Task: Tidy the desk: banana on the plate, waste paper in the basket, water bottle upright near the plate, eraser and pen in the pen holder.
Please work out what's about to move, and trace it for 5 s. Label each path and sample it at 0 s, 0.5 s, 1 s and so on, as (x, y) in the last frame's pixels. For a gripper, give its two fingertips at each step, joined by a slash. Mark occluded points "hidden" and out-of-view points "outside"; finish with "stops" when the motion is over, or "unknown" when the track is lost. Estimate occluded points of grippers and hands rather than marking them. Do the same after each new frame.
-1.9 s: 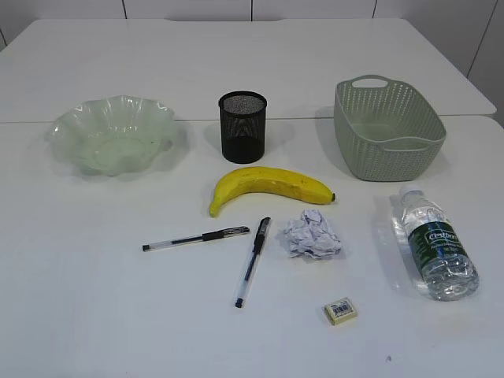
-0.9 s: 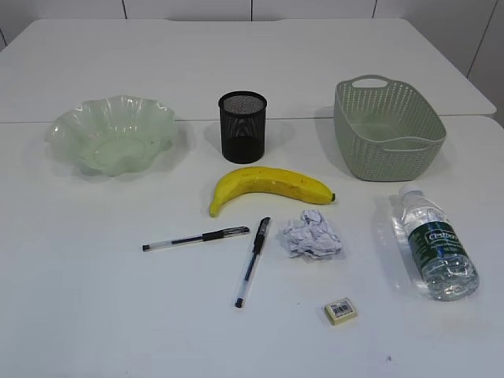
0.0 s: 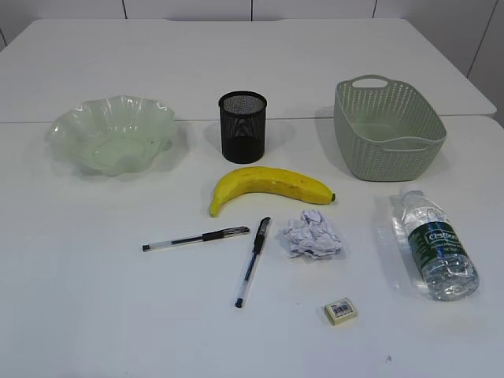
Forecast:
robot's left gripper: outside outside outside outside outside outside (65, 25)/(104, 55) (163, 103)/(190, 134) (189, 109)/(214, 139) (222, 115)/(250, 144) (229, 153)/(258, 185)

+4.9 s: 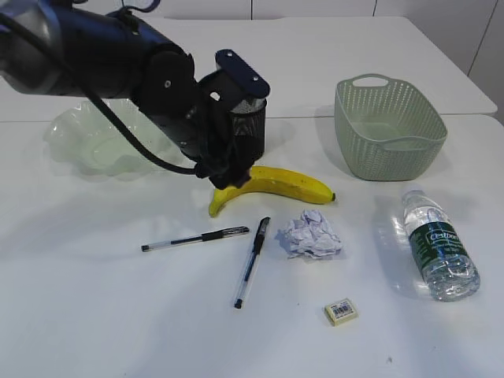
yellow banana: (270, 183) (270, 183) (270, 183) (270, 183) (270, 183) (270, 183) (270, 183) (273, 183) (276, 185) (273, 191) (272, 198)
crumpled paper ball: (313, 235) (313, 235) (313, 235) (313, 235) (313, 235) (313, 235) (313, 235) (313, 235) (313, 235) (313, 239) (316, 251)
robot's left gripper: (229, 150)/(257, 181) (237, 167)/(264, 197) (226, 149)/(255, 176) (227, 165)/(256, 191) (230, 165)/(259, 190) (227, 170)/(255, 195) (225, 186)/(253, 210) (230, 190)/(249, 205) (233, 195)/(242, 203) (227, 207)/(231, 211) (225, 208)/(227, 210)

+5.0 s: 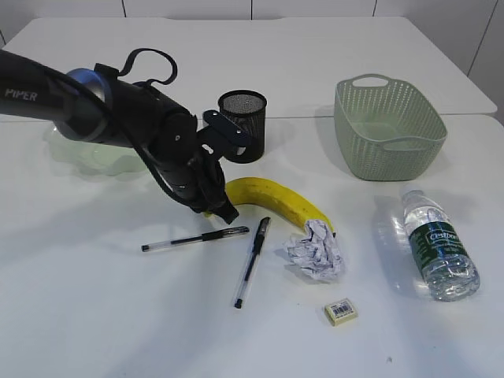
yellow banana: (272, 198) (267, 195) (254, 199) (241, 205) (235, 209) stops
crumpled paper ball: (316, 251) (316, 250) (313, 255) (311, 260) stops
black gel pen: (196, 239) (196, 239) (196, 239) (187, 239) (183, 239) stops
black gel pen: (253, 262) (253, 262) (249, 266) (245, 273) stops
robot's left gripper: (225, 208)/(227, 210) (226, 189)/(227, 190) (215, 185)/(216, 186) (195, 197)/(196, 197) (191, 195)/(193, 197) (198, 189)/(202, 193) (208, 169)/(231, 194) (207, 179)/(229, 205) (208, 180)/(230, 206) (209, 183)/(229, 205) (206, 193)/(224, 215)

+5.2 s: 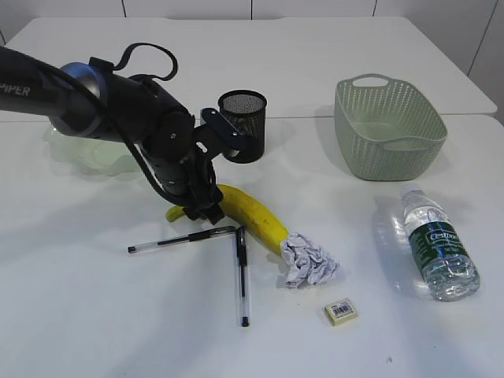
yellow banana: (235, 207) (240, 206) (244, 198) (243, 177) (239, 153) (228, 100) (182, 38) (105, 7) (80, 1) (77, 13) (86, 47)
robot's left gripper: (206, 193)/(224, 215) (209, 200)/(219, 211) (209, 199)/(218, 208) (208, 175)/(216, 185) (201, 145)/(209, 155) (189, 88)/(198, 99) (137, 28)/(149, 39) (45, 7)/(61, 13) outside/(60, 3) (30, 33)/(45, 35) (52, 76)/(66, 76)

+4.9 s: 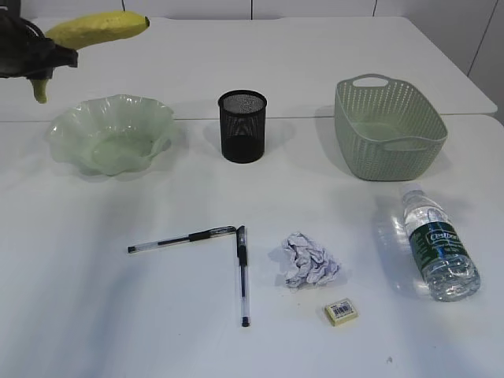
yellow banana: (83, 37) (92, 77) (96, 103) (96, 109) (98, 105) (99, 102) (101, 99) (102, 99) (105, 108) (109, 112) (108, 129)
pale green wavy plate: (112, 135) (111, 135) (106, 138) (99, 142) stops
robot's left gripper: (47, 66)/(61, 67) (64, 106)/(78, 106) (70, 138)/(83, 137) (66, 142)/(79, 141) (64, 136)/(77, 136) (69, 133)/(82, 133) (74, 130)/(88, 130) (74, 131)/(89, 130) (77, 141)/(92, 139) (80, 137)/(97, 135) (83, 140)/(100, 138)

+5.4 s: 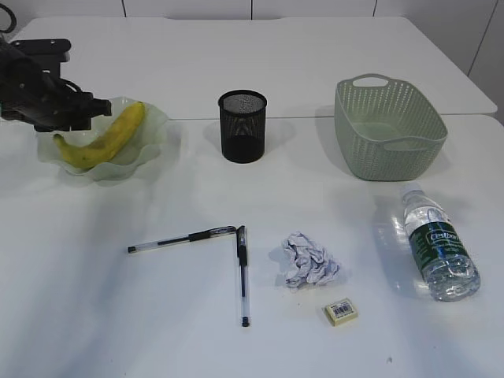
robot's left gripper: (86, 122)/(103, 121) (69, 74)/(87, 74) outside outside stops
robot's right gripper: outside outside outside outside outside outside outside (455, 117)/(490, 124) (350, 179)/(384, 177) (324, 240)/(357, 237) (303, 249)/(333, 244)

